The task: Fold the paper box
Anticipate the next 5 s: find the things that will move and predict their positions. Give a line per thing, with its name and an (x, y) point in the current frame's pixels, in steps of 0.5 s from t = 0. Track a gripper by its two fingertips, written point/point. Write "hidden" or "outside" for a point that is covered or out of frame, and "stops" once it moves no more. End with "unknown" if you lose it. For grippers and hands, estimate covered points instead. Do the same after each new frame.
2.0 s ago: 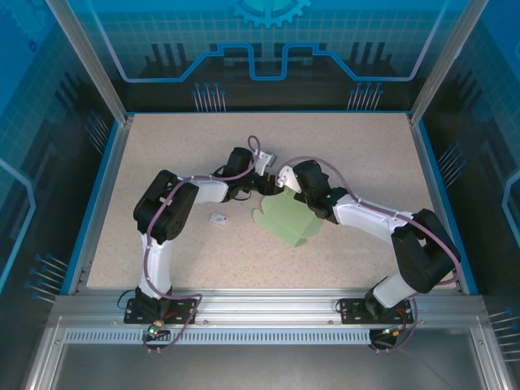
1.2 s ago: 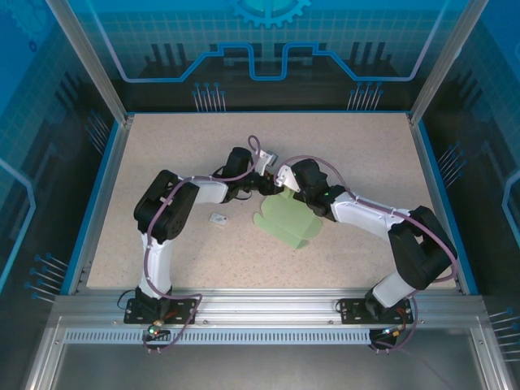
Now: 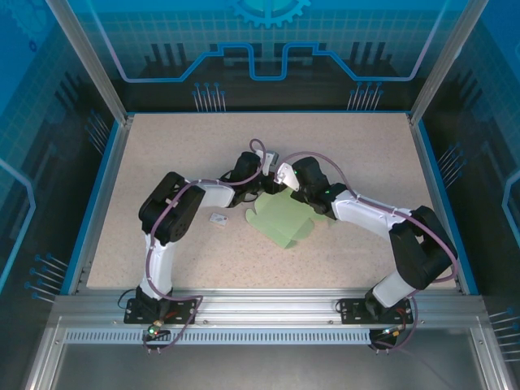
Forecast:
robot's left gripper: (279, 178)/(287, 180) (281, 177)/(286, 178) (279, 177)/(284, 178) (275, 180)/(283, 182) (273, 180)/(283, 184) (273, 185)/(283, 190) (276, 184)/(284, 188) (273, 185)/(281, 189) (275, 189)/(282, 192) (276, 187)/(280, 189) (274, 184)/(278, 185)

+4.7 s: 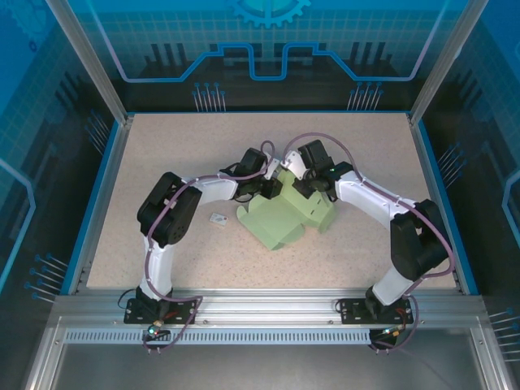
green paper box: (288, 208) (288, 208) (288, 206) (289, 207) (288, 207) (285, 205) (284, 202) stops
robot's left gripper: (275, 186)/(279, 188) (273, 184)/(278, 186) (271, 180)/(281, 184) (273, 178)/(281, 182) (277, 183)/(281, 185) (278, 184)/(280, 185) (269, 179)/(269, 180) (263, 177)/(264, 178) stops
robot's right gripper: (301, 179)/(301, 179) (300, 178)/(301, 178) (302, 179)/(302, 178) (301, 180)/(301, 179) (301, 180)/(301, 180) (300, 179)/(300, 178) (298, 179)/(307, 170) (305, 176)/(321, 166) (303, 185)/(318, 176) (296, 186)/(308, 181) (299, 190)/(313, 185)

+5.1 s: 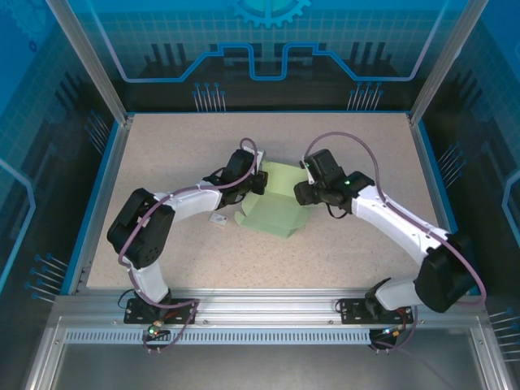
robot's right gripper: (301, 192)/(317, 187) (306, 211)/(323, 208) (302, 203)/(318, 204) (294, 198)/(308, 197) (293, 201)/(306, 198) (296, 198)/(311, 191) (340, 183)/(356, 180) (330, 202)/(341, 201) (312, 198)/(321, 195) (306, 194)/(316, 190) (304, 190)/(314, 187)

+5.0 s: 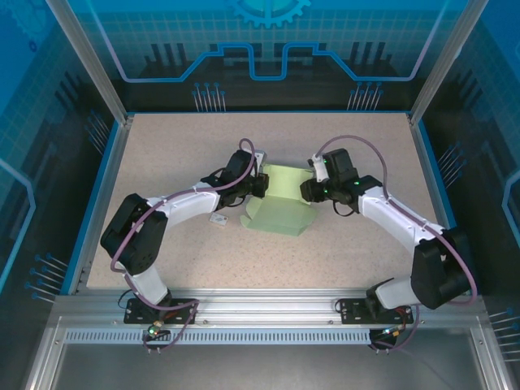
green paper box: (281, 199) (285, 200) (290, 199) (290, 199) (286, 200) (280, 202) (269, 197) (263, 209) (271, 212) stops
robot's left gripper: (265, 181)/(266, 181) (267, 183)/(267, 183) (269, 183)/(270, 183) (270, 183)/(270, 183) (269, 183)/(270, 183) (265, 182)/(266, 183) (256, 183)/(257, 183) (255, 197)/(256, 197) (262, 198)/(265, 201) (265, 195)/(270, 201) (267, 197)/(269, 199)
robot's right gripper: (304, 190)/(314, 187) (312, 190)/(318, 188) (318, 186)/(322, 185) (318, 186)/(324, 184) (308, 185)/(322, 182) (307, 173)/(326, 171) (317, 167)/(336, 166) (309, 190)/(327, 188) (309, 196)/(327, 193) stops

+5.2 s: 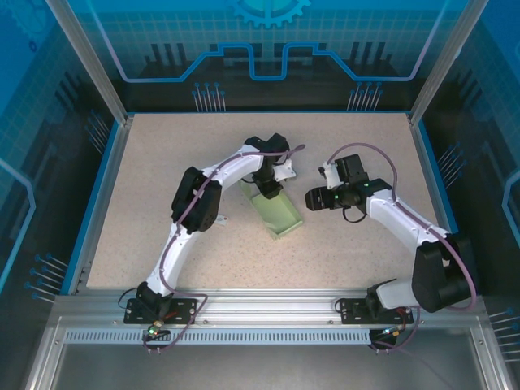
green paper box: (272, 210) (285, 209) (284, 209) (275, 212) (265, 213) (264, 213) (261, 205) (265, 189) (272, 181) stops
robot's left gripper: (270, 195)/(271, 197) (285, 181)/(288, 191) (272, 137)/(282, 148) (209, 160)/(225, 159) (195, 169)/(212, 164) (192, 173)/(208, 168) (193, 174)/(209, 169) (197, 183)/(212, 177) (208, 214)/(225, 209) (210, 224)/(228, 218) (223, 216)/(239, 212)
robot's right gripper: (309, 201)/(326, 198) (314, 210)/(331, 207) (299, 211)/(316, 209) (283, 227)/(299, 226) (282, 206)/(298, 200) (277, 198)/(287, 188) (277, 200)/(282, 195) (291, 193)/(295, 191) (297, 193)/(311, 189) stops

